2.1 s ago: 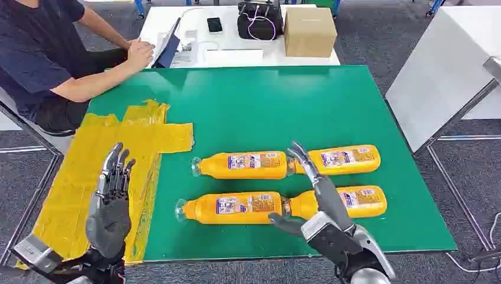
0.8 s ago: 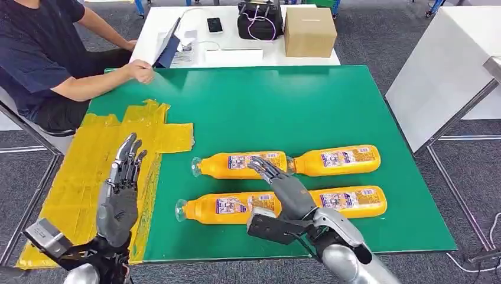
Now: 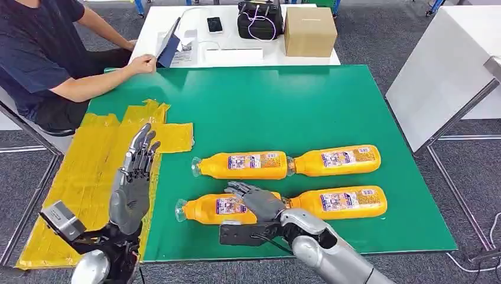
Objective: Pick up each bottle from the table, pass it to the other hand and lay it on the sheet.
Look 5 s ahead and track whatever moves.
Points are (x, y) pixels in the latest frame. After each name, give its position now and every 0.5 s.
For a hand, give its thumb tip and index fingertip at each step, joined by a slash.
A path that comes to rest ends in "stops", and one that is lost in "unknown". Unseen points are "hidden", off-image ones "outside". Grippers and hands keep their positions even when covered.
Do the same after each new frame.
orange juice bottle: (232, 208) (231, 210) (231, 213) (242, 197) (259, 163) (238, 167) (207, 192) (198, 199) (195, 201) (190, 200) (162, 192)
left robot hand: (145, 161)/(149, 124) (146, 159)/(148, 119) (147, 157)/(147, 115) (139, 158)/(138, 121) (129, 169)/(126, 139) (166, 190)/(158, 142) (171, 202)/(164, 144) (170, 198)/(166, 154) (169, 191)/(169, 164) (166, 187)/(165, 165) (152, 179)/(143, 161)
right robot hand: (235, 226)/(225, 189) (237, 227)/(229, 192) (240, 227)/(233, 195) (246, 219)/(252, 188) (253, 203)/(281, 169) (243, 208)/(259, 162) (234, 221)/(226, 177) (229, 225)/(216, 182) (225, 226)/(212, 183) (226, 224)/(215, 178) (238, 213)/(244, 159)
human hand on the left: (151, 56)/(156, 61) (151, 56)/(156, 61) (152, 56)/(157, 61) (152, 55)/(157, 60) (152, 55)/(157, 60) (153, 56)/(158, 61) (124, 36)/(132, 42) (114, 49)/(121, 55) (109, 73)/(115, 77) stops
human hand on the right: (137, 40)/(140, 48) (137, 41)/(140, 48) (137, 41)/(140, 49) (137, 41)/(140, 49) (136, 41)/(139, 49) (136, 41)/(139, 49) (136, 41)/(136, 49) (134, 44)/(131, 54) (132, 48)/(128, 61) stops

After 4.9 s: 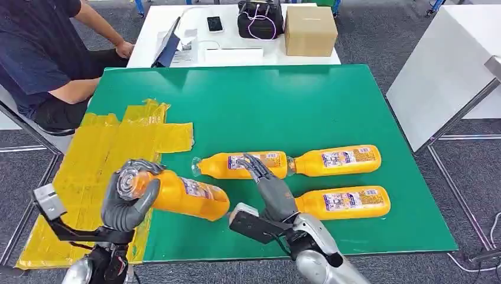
orange juice bottle: (175, 195) (109, 182) (123, 184) (137, 187) (149, 183) (149, 183) (153, 178) (155, 176) (157, 174) (158, 172) (154, 157)
left robot hand: (157, 181)/(149, 162) (133, 173)/(119, 159) (152, 187)/(143, 165) (170, 202)/(168, 171) (185, 210)/(183, 175) (186, 209)/(181, 163) (190, 217)/(176, 158) (190, 219)/(174, 159) (189, 220)/(173, 160) (189, 222)/(171, 161) (188, 223)/(168, 162)
right robot hand: (233, 216)/(237, 160) (259, 201)/(271, 157) (259, 192)/(271, 152) (259, 184)/(271, 147) (258, 180)/(268, 150) (261, 181)/(276, 152) (261, 182)/(276, 151) (261, 181)/(275, 151) (260, 180)/(274, 150) (258, 180)/(272, 148) (255, 180)/(269, 142)
human hand on the left: (108, 75)/(114, 78) (109, 73)/(115, 77) (113, 69)/(120, 72) (117, 65)/(125, 68) (120, 63)/(128, 65) (121, 62)/(128, 64) (121, 62)/(128, 64) (118, 59)/(126, 64) (116, 57)/(123, 63) (118, 73)/(122, 83) (136, 135)/(131, 155)

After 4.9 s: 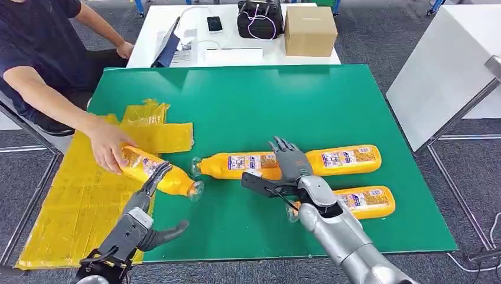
orange juice bottle: (156, 172) (148, 95) (146, 49) (150, 49) stops
orange juice bottle: (242, 166) (242, 165) (242, 165) (241, 166) (243, 166) (244, 145) (236, 112) (191, 150) (160, 187) (152, 204) (157, 214)
left robot hand: (188, 223)/(168, 162) (187, 222)/(168, 162) (191, 220)/(172, 159) (199, 215)/(182, 151) (195, 209)/(176, 146) (154, 196)/(140, 144) (120, 187)/(112, 146) (153, 202)/(137, 152) (162, 217)/(154, 149) (163, 240)/(167, 152) (154, 259)/(171, 163)
right robot hand: (255, 180)/(269, 142) (253, 180)/(266, 140) (251, 181)/(262, 142) (252, 181)/(256, 150) (253, 182)/(256, 153) (255, 172)/(263, 139) (252, 157)/(263, 115) (220, 195)/(223, 145) (200, 229)/(193, 176) (197, 241)/(185, 188) (201, 248)/(186, 196)
human hand on the left: (135, 144)/(127, 166) (143, 98)/(148, 112) (143, 64)/(154, 73) (129, 50)/(138, 56) (124, 48)/(131, 55) stops

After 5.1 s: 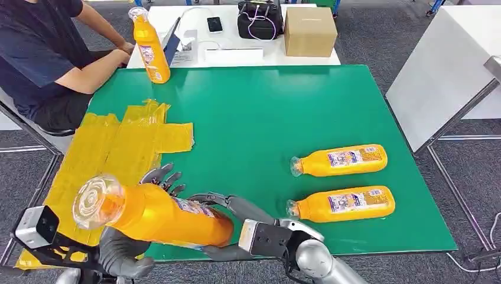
orange juice bottle: (159, 216) (163, 206) (170, 206) (168, 202) (130, 191) (122, 204) (122, 195) (124, 187) stops
left robot hand: (152, 263)/(171, 165) (160, 246)/(171, 159) (178, 233)/(177, 171) (181, 225)/(154, 177) (150, 206)/(146, 161) (146, 213)/(150, 177) (149, 207)/(142, 169) (149, 190)/(121, 148) (128, 180)/(110, 146) (127, 179)/(110, 144) (126, 177)/(110, 143)
right robot hand: (202, 249)/(187, 198) (197, 243)/(186, 193) (195, 243)/(188, 195) (223, 228)/(228, 166) (283, 205)/(294, 147) (308, 199)/(314, 141) (324, 211)/(340, 155) (359, 239)/(369, 189) (373, 243)/(384, 198) (364, 230)/(374, 191) (356, 224)/(368, 189)

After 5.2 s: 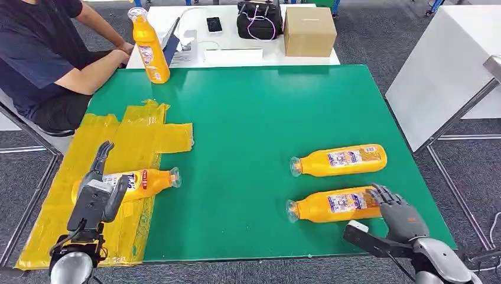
orange juice bottle: (124, 186) (124, 186) (121, 166) (119, 147) (105, 70) (114, 55) (123, 51) stops
orange juice bottle: (344, 204) (342, 202) (339, 198) (336, 193) (333, 194) (333, 195) (333, 194) (333, 194) (333, 194) (335, 199) (336, 203)
left robot hand: (125, 177)/(110, 142) (129, 172)/(115, 137) (131, 169)/(118, 134) (133, 166)/(121, 131) (130, 168)/(119, 133) (114, 186)/(101, 148) (112, 186)/(101, 147) (119, 178)/(109, 138) (123, 174)/(114, 133) (126, 172)/(118, 131) (131, 166)/(124, 125)
right robot hand: (354, 224)/(366, 190) (349, 220)/(362, 185) (343, 223)/(353, 184) (337, 226)/(344, 184) (337, 227)/(343, 185) (379, 221)/(380, 156) (380, 211)/(379, 155) (352, 204)/(349, 161) (340, 205)/(337, 167) (338, 213)/(340, 177) (337, 220)/(341, 185)
human hand on the left: (124, 51)/(130, 57) (97, 25)/(105, 33) (100, 78)/(102, 96) (103, 132)/(99, 159) (103, 79)/(118, 94) (111, 69)/(124, 81) (120, 67)/(131, 77) (110, 58)/(119, 68) (108, 70)/(115, 75) (108, 77)/(115, 80) (107, 80)/(114, 83)
human hand on the right: (134, 45)/(131, 56) (134, 46)/(129, 59) (132, 50)/(127, 63) (131, 54)/(125, 67) (131, 53)/(126, 64) (132, 47)/(128, 59) outside outside outside outside outside

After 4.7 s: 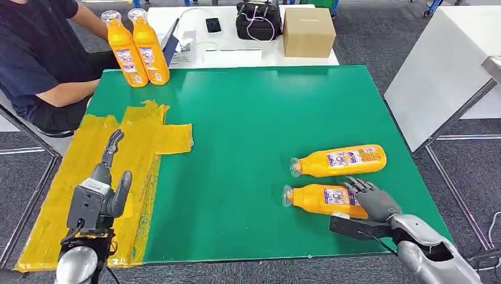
orange juice bottle: (337, 202) (335, 204) (319, 171) (299, 145) (264, 147) (233, 145) (209, 148) (190, 161) (185, 165) (184, 166) (183, 168)
left robot hand: (128, 172)/(120, 130) (134, 162)/(127, 121) (144, 171)/(136, 137) (155, 180)/(148, 148) (169, 186)/(166, 141) (180, 183)/(175, 134) (184, 175)/(175, 128) (183, 170)/(172, 126) (183, 167)/(173, 130) (183, 164)/(175, 136) (183, 162)/(177, 142)
right robot hand: (338, 218)/(343, 183) (337, 221)/(340, 186) (318, 199)/(333, 164) (297, 182)/(320, 147) (266, 184)/(284, 146) (243, 179)/(255, 142) (225, 180)/(232, 142) (208, 193)/(212, 154) (203, 197)/(207, 156) (201, 197)/(204, 156) (199, 198)/(203, 156)

